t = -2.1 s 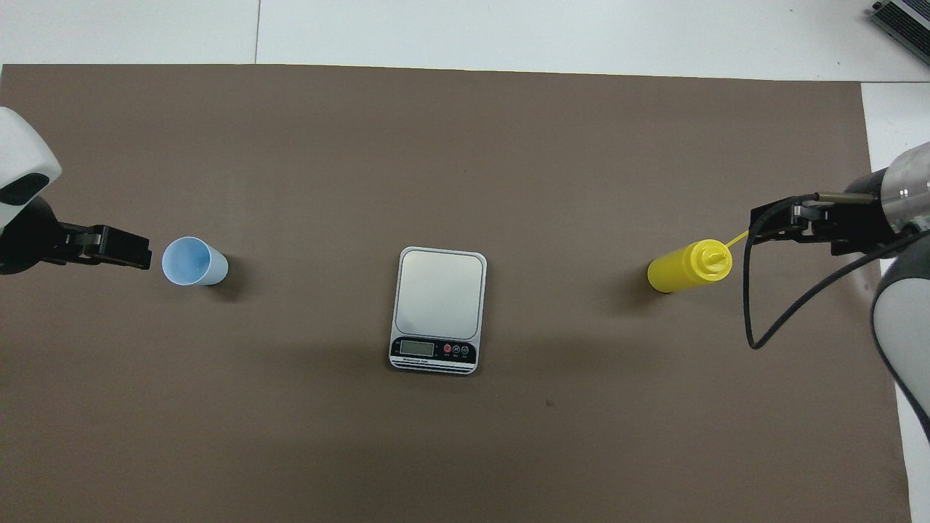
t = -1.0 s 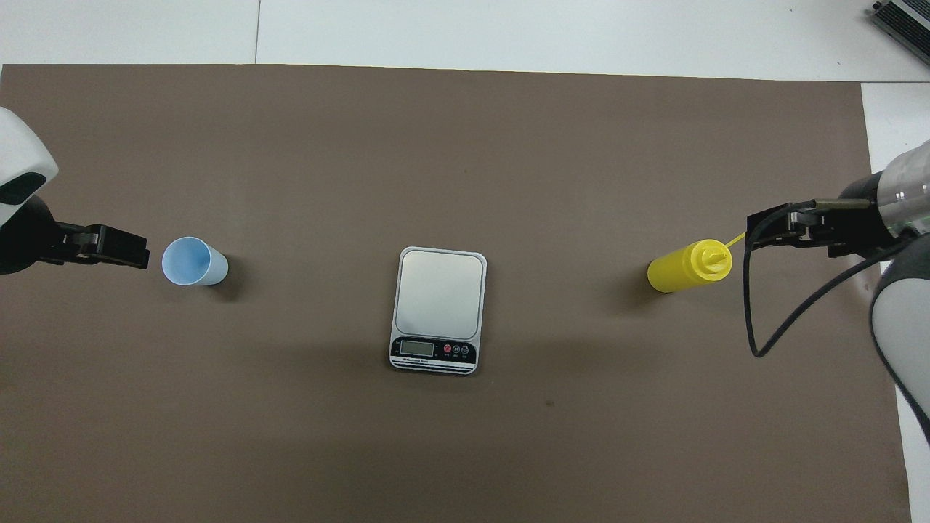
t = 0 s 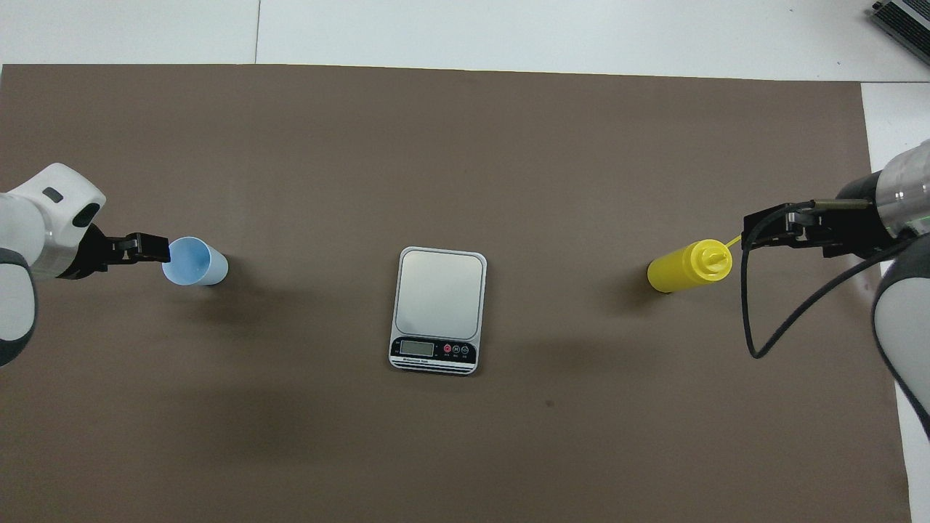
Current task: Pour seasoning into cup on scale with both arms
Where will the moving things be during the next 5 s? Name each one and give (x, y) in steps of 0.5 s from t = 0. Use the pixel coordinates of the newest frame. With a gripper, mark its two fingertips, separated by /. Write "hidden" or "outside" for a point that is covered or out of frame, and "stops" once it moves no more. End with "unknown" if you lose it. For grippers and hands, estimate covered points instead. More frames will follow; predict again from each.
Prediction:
blue plastic cup: (195, 261) (195, 261) (195, 261) (187, 250) (201, 220) (333, 227) (431, 263) (439, 273) stops
robot's left gripper: (161, 253)/(101, 262) (187, 260)/(133, 271) (193, 264)/(160, 270) (171, 255)/(169, 256) (173, 222)/(171, 222) (323, 232)/(321, 232) (418, 270)/(416, 270) (423, 279)/(421, 279) (424, 280)/(422, 280) (430, 265)/(390, 271) (344, 228)/(281, 236)

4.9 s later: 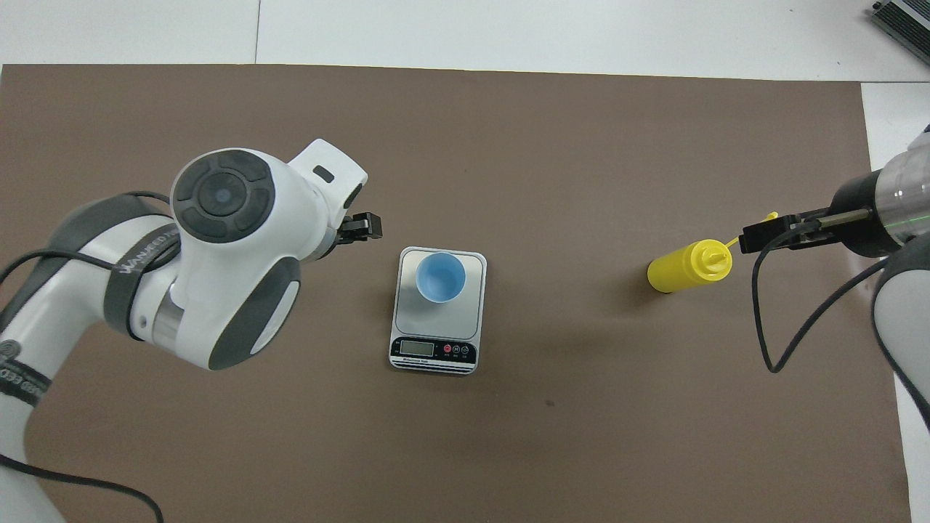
yellow squeeze bottle: (689, 266) (689, 266) (689, 266) (689, 266) (689, 266) (686, 264) (677, 252) (656, 234) (616, 222) (590, 227) (582, 219)
robot's left gripper: (358, 230)/(296, 239) (250, 228)/(182, 228) (163, 237)/(89, 233) (117, 232)/(36, 230) (122, 236)/(40, 233) (118, 237)/(36, 235) (110, 248)/(26, 245) stops
robot's right gripper: (817, 232)/(747, 242) (825, 227)/(770, 249) (802, 230)/(766, 266) (765, 251)/(742, 294) (727, 257)/(707, 300) (687, 252)/(669, 295) (664, 239)/(649, 271) (640, 219)/(627, 251) (608, 211)/(598, 241) (591, 213)/(585, 246) (583, 206)/(584, 241)

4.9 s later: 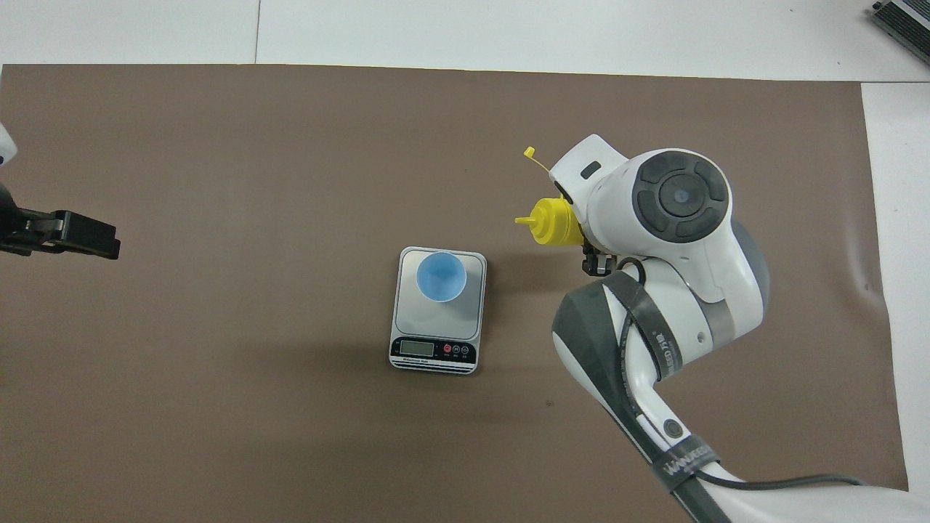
yellow squeeze bottle: (584, 225) (578, 205) (539, 193) (525, 194) (514, 211) (514, 220) (517, 222) (538, 222) (567, 226) (595, 232) (624, 229)
robot's right gripper: (590, 205)/(588, 240) (576, 186)/(579, 222) (530, 173)/(544, 207) (509, 171)/(531, 198) (494, 192)/(519, 213) (495, 201)/(518, 220) (499, 200)/(520, 221) (528, 196)/(538, 224) (568, 199)/(562, 232) (600, 211)/(588, 245) (628, 213)/(613, 246)

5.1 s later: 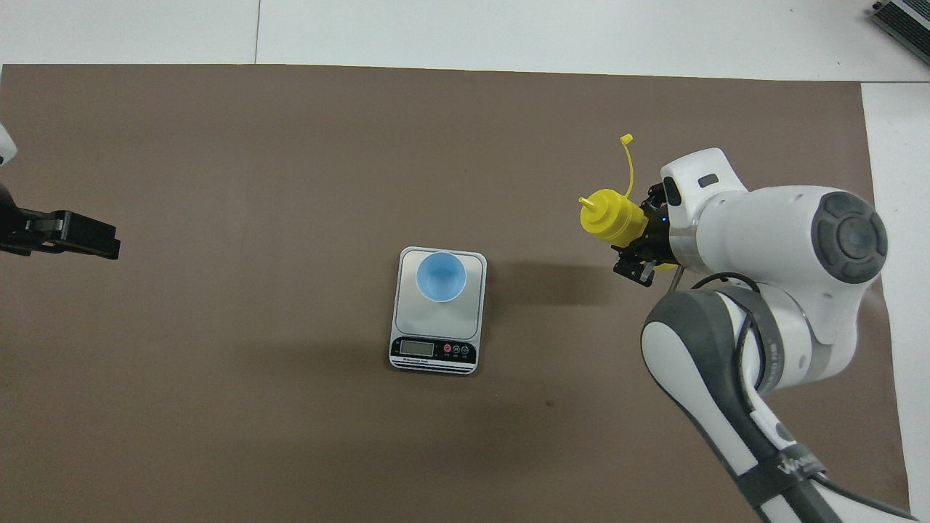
yellow squeeze bottle: (628, 228) (655, 215) (689, 228) (683, 244) (684, 254) (697, 253) (703, 256) stops
robot's left gripper: (108, 248)/(24, 245) (108, 248)/(24, 245) (108, 248)/(24, 245) (108, 248)/(24, 245) (119, 245)/(36, 241) stops
robot's right gripper: (631, 213)/(616, 245) (649, 205)/(635, 235) (673, 216)/(660, 244) (669, 227)/(654, 257) (693, 220)/(669, 265) (718, 224)/(695, 271) (738, 214)/(723, 268) (789, 198)/(777, 257) (805, 193)/(782, 255) (754, 191)/(713, 246) (779, 201)/(708, 228)

